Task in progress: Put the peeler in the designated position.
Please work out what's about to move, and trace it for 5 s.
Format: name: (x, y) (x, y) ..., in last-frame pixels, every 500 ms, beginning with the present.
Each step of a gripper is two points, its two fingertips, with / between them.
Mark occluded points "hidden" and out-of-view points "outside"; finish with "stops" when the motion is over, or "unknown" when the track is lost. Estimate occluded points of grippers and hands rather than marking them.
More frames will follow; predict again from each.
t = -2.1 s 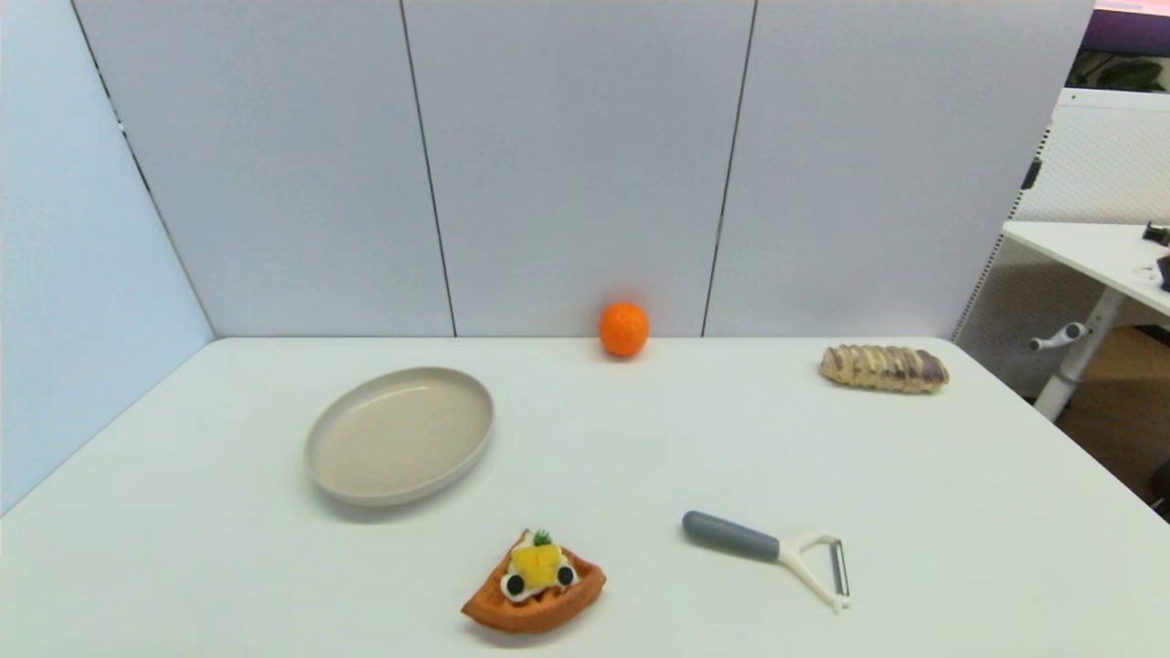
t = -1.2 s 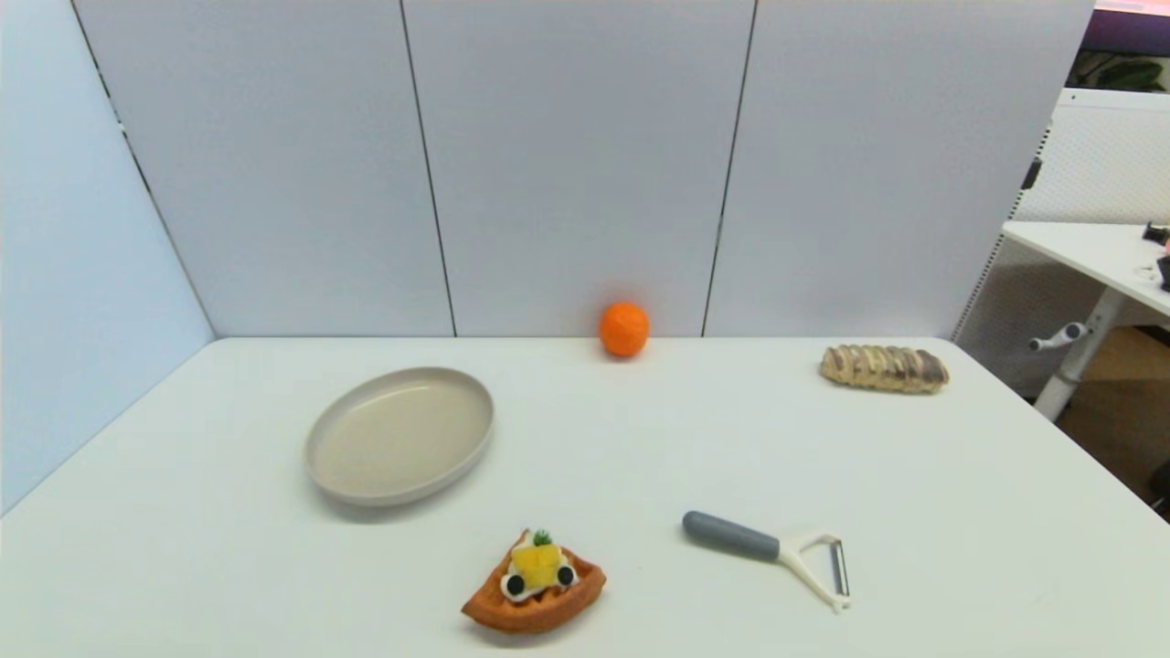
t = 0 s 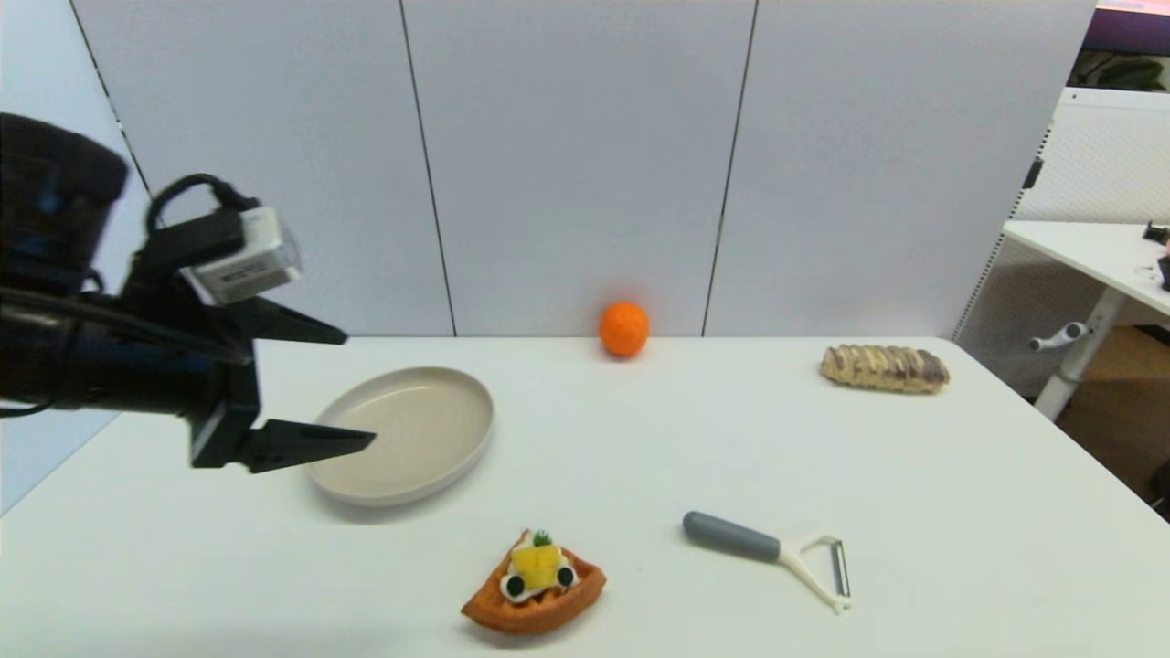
white peeler with gray handle: (773, 552) (773, 552) (773, 552) (773, 552) (773, 552) (773, 552) (773, 552) (773, 552) (773, 552) (770, 546) (749, 511)
robot's left gripper: (359, 339)/(385, 437) (574, 343)/(591, 424) (676, 414)/(688, 498) (722, 468)/(737, 558) (723, 477)/(744, 565) (723, 483)/(745, 574) (727, 494)/(749, 587) (727, 500)/(749, 594) (719, 491)/(740, 585) (723, 506)/(738, 567) (734, 524)/(738, 540)

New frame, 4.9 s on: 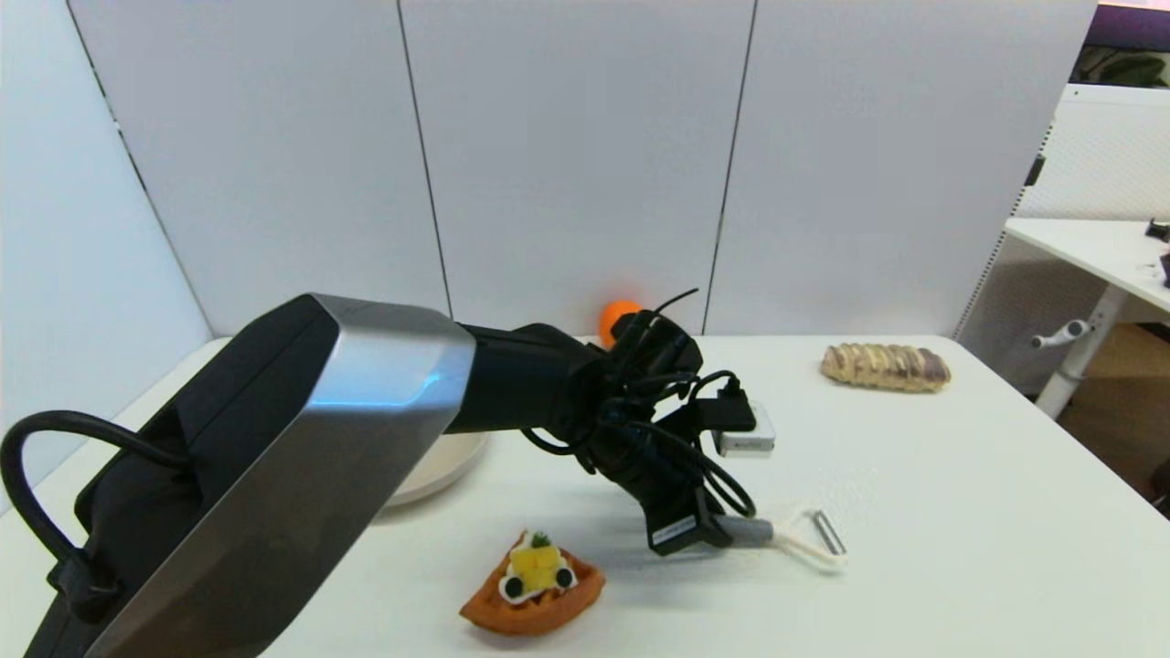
white peeler with gray handle: (764, 534) (707, 447) (529, 329) (366, 310) (283, 358) (283, 382) (283, 407) (284, 424) stops
robot's left gripper: (731, 525)/(735, 541) (712, 483)/(716, 499) (499, 309)/(504, 319) (322, 316)/(331, 320) (262, 379)/(274, 380) (263, 420)/(275, 420) (269, 434)/(281, 434) (265, 439)/(287, 440) (240, 412)/(293, 415) (127, 322)/(216, 330) (5, 430)/(133, 455)

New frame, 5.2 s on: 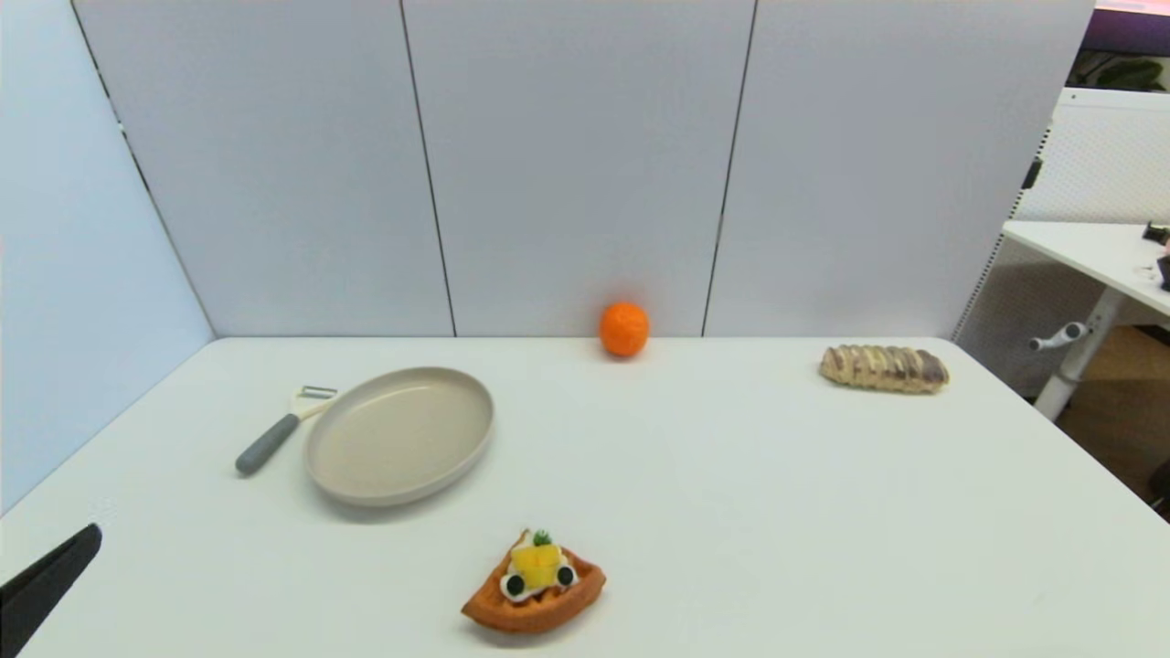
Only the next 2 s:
robot's left gripper: outside/(101, 528) outside outside stops

